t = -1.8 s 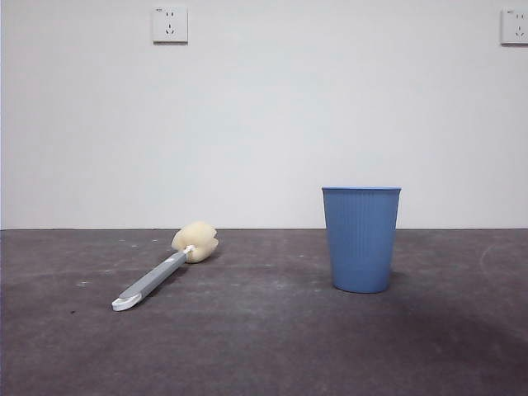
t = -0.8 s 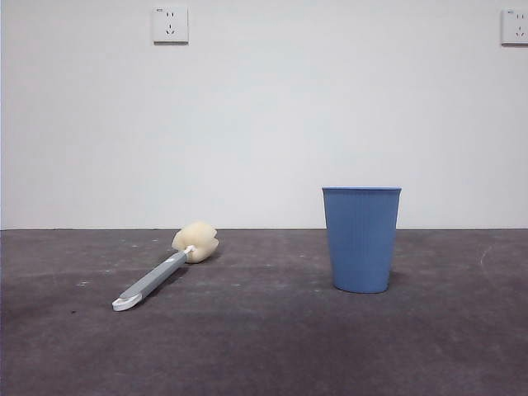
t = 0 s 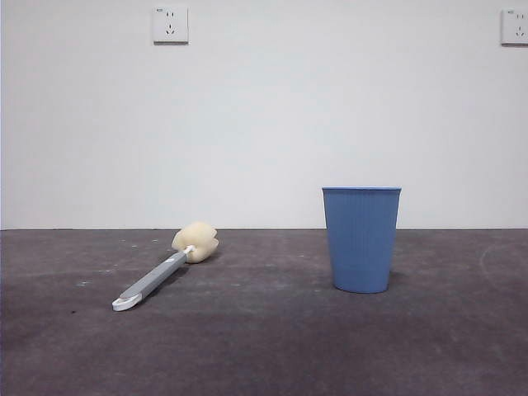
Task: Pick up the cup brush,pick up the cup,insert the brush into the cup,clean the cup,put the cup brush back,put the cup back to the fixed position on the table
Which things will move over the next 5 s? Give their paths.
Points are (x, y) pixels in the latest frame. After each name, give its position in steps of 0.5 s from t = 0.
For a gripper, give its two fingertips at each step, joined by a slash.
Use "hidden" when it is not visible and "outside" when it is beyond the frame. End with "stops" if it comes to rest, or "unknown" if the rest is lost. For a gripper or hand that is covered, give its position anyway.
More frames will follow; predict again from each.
sponge cup brush with grey handle: (170, 263) (170, 263) (170, 263) (170, 263) (170, 263) (170, 263) (180, 243) (158, 144) (119, 76) (102, 65) (101, 67)
left gripper: outside outside (46, 117)/(110, 73) (88, 162)/(156, 145) (114, 228)/(186, 229) (122, 280)/(187, 287) (138, 265)/(170, 272) (106, 160)/(123, 166) (38, 89)/(53, 92) (5, 77)/(19, 79) (2, 78)/(16, 80)
right gripper: outside outside outside outside outside outside outside (414, 62)/(483, 136) (368, 155)/(445, 194) (335, 220)/(411, 234) (331, 231)/(394, 240)

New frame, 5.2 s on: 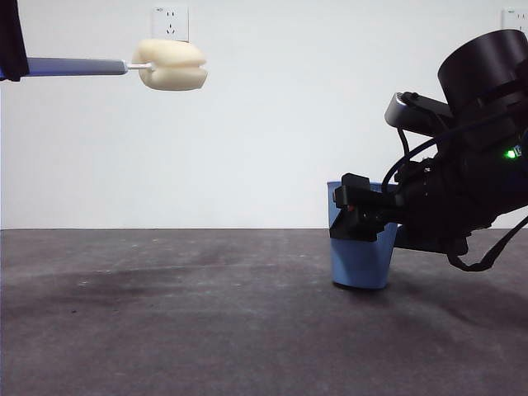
sponge cup brush with grey handle: (101, 67) (110, 75) (149, 109) (194, 159) (220, 194) (202, 209) (221, 199) (210, 191) (170, 178) (169, 205) (196, 250)
blue ribbed plastic cup: (363, 233) (372, 214) (436, 175) (434, 182) (391, 217) (428, 224) (390, 216) (398, 192) (452, 146) (412, 73) (397, 54)
left gripper: (2, 78)/(16, 80) (2, 86)/(13, 88) (13, 115)/(19, 120) (41, 156)/(35, 162) (106, 184)/(98, 192) (84, 198)/(73, 206) (123, 189)/(113, 197) (126, 185)/(120, 193) (104, 180)/(110, 186) (125, 213)/(142, 220) (161, 266)/(181, 273)
right gripper: (331, 234)/(388, 242) (343, 221)/(397, 222) (423, 202)/(453, 177) (447, 226)/(454, 185) (416, 270)/(401, 199) (450, 272)/(426, 202) (414, 267)/(393, 194) (414, 238)/(405, 175) (448, 174)/(464, 142) (383, 74)/(443, 80) (362, 49)/(434, 65)

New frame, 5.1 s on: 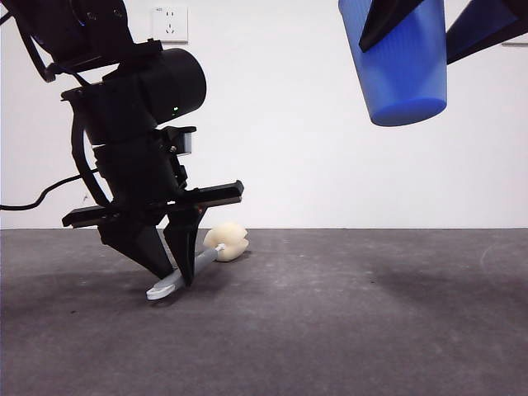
blue ribbed plastic cup: (397, 54) (379, 82) (348, 129) (356, 212) (361, 229) (367, 235) stops
left gripper: (168, 277)/(189, 285) (164, 252)/(196, 253) (154, 210)/(203, 201) (82, 45)/(131, 19) (62, 41)/(110, 14) (55, 45)/(104, 18) (52, 46)/(90, 23) (52, 44)/(70, 29) (62, 37)/(71, 32) outside outside
right gripper: (362, 49)/(434, 65) (346, 81)/(414, 94) (318, 135)/(381, 142) (331, 218)/(384, 223) (335, 237)/(388, 238) (343, 242)/(405, 244) (378, 203)/(441, 218) (432, 137)/(485, 172) (463, 138)/(479, 150) (467, 141)/(476, 147) (467, 141)/(476, 147)

